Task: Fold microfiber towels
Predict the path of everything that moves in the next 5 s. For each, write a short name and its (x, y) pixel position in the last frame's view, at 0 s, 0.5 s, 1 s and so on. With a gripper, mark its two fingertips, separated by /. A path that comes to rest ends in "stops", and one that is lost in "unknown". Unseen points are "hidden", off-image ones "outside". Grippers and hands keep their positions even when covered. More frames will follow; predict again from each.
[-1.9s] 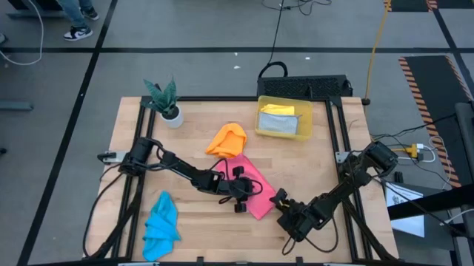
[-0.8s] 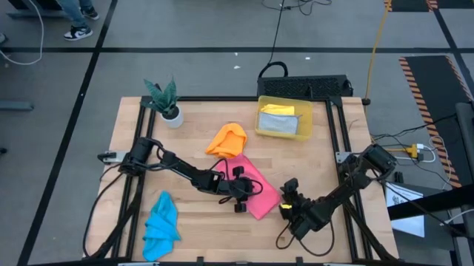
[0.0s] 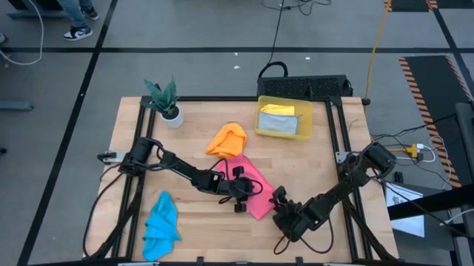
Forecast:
pink microfiber towel: (248, 185) (248, 185) (248, 185) (249, 184) (249, 184) (247, 186) (243, 187) (241, 189) (241, 192) (241, 195) (246, 200)
robot's left gripper: (252, 187)/(252, 193) (252, 187)/(252, 193) (252, 187)/(252, 193) (252, 187)/(252, 193) (251, 187)/(252, 193) (251, 191)/(251, 197) (246, 190)/(246, 197) (253, 192)/(253, 198) (259, 207)/(257, 214) (248, 178)/(248, 185) (239, 162)/(241, 167)
robot's right gripper: (274, 209)/(271, 202) (275, 197)/(273, 190) (272, 197)/(272, 190) (276, 192)/(278, 185) (277, 195)/(278, 190) (280, 198)/(281, 193) (282, 214)/(281, 210) (273, 213)/(273, 208) (272, 213)/(272, 209) (260, 220)/(260, 218) (265, 230)/(265, 230)

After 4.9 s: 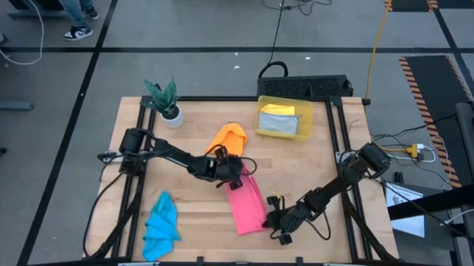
robot's left gripper: (236, 161)/(239, 166) (250, 166)/(252, 172) (253, 165)/(255, 171) (255, 162)/(257, 168) (256, 164)/(258, 170) (252, 162)/(254, 167) (252, 162)/(254, 167) (253, 159)/(255, 164) (253, 158)/(255, 164) (253, 162)/(255, 168) (253, 164)/(255, 170)
robot's right gripper: (264, 228)/(264, 228) (263, 231)/(263, 231) (266, 227)/(266, 227) (273, 242)/(269, 234) (265, 220)/(264, 217) (270, 231)/(268, 226) (267, 239)/(263, 229) (269, 225)/(267, 218) (272, 217)/(272, 211) (273, 217)/(273, 211) (273, 224)/(272, 218)

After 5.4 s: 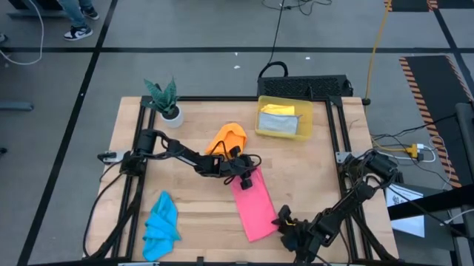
robot's right gripper: (275, 227)/(273, 222) (272, 223)/(269, 220) (273, 220)/(272, 217) (274, 225)/(272, 221) (283, 218)/(279, 216) (279, 212)/(275, 212) (269, 221)/(266, 220) (264, 226)/(262, 223) (267, 227)/(265, 223) (272, 225)/(269, 222) (267, 214)/(266, 210)

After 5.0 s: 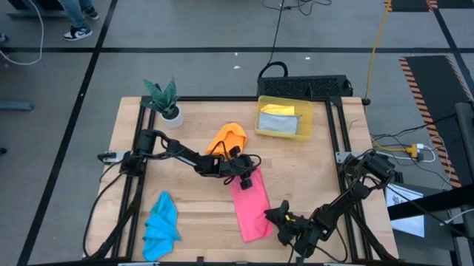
pink microfiber towel: (251, 203) (251, 203) (254, 204) (255, 206) (255, 208) (256, 209) (256, 206) (254, 198) (254, 195) stops
robot's left gripper: (252, 164)/(254, 170) (252, 165)/(254, 170) (252, 165)/(254, 170) (252, 166)/(254, 172) (258, 167)/(259, 174) (245, 183)/(245, 189) (240, 159)/(242, 165) (255, 169)/(256, 175) (252, 161)/(254, 166) (257, 168)/(258, 174) (249, 175)/(250, 181)
robot's right gripper: (267, 214)/(266, 210) (263, 224)/(261, 219) (263, 221)/(263, 220) (283, 237)/(283, 237) (268, 234)/(268, 234) (278, 230)/(278, 230) (276, 233)/(276, 233) (265, 225)/(265, 225) (268, 222)/(268, 222) (266, 234)/(266, 234) (263, 231)/(260, 224)

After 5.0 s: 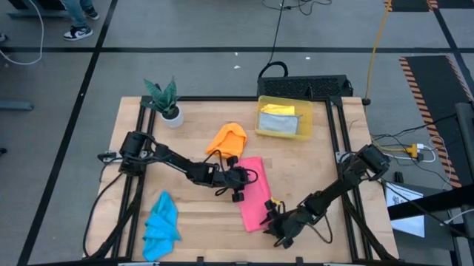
pink microfiber towel: (255, 194) (255, 194) (257, 208) (257, 202) (255, 199) (254, 196) (255, 190) stops
robot's left gripper: (249, 175)/(250, 181) (246, 169)/(248, 175) (245, 169)/(246, 175) (239, 168)/(241, 174) (234, 168)/(236, 174) (229, 170)/(231, 176) (234, 174)/(236, 180) (236, 175)/(239, 181) (242, 176)/(244, 182) stops
robot's right gripper: (263, 231)/(260, 224) (262, 221)/(262, 220) (269, 239)/(269, 239) (261, 219)/(261, 219) (252, 194)/(252, 193) (249, 182)/(249, 182) (251, 178)/(251, 177) (249, 179)/(250, 173) (260, 171)/(261, 166) (261, 177)/(262, 171) (273, 168)/(273, 168)

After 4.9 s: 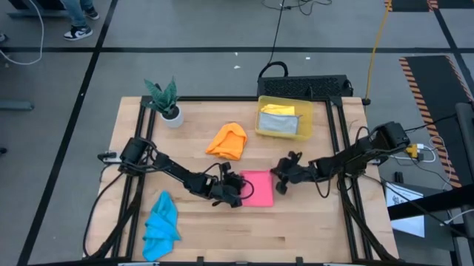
robot's left gripper: (243, 177)/(245, 183) (246, 176)/(248, 182) (246, 172)/(248, 178) (243, 172)/(245, 178) (256, 175)/(257, 182) (256, 171)/(257, 177) (255, 173)/(256, 179) (250, 176)/(251, 182) (247, 175)/(248, 181) (246, 175)/(247, 181) (251, 181)/(252, 187)
robot's right gripper: (270, 171)/(270, 171) (270, 172)/(270, 172) (267, 173)/(267, 173) (269, 174)/(269, 174) (266, 182)/(266, 182) (266, 192)/(266, 192) (268, 197)/(268, 197) (267, 178)/(267, 178) (269, 175)/(269, 175) (262, 208)/(262, 207) (258, 211)/(256, 203)

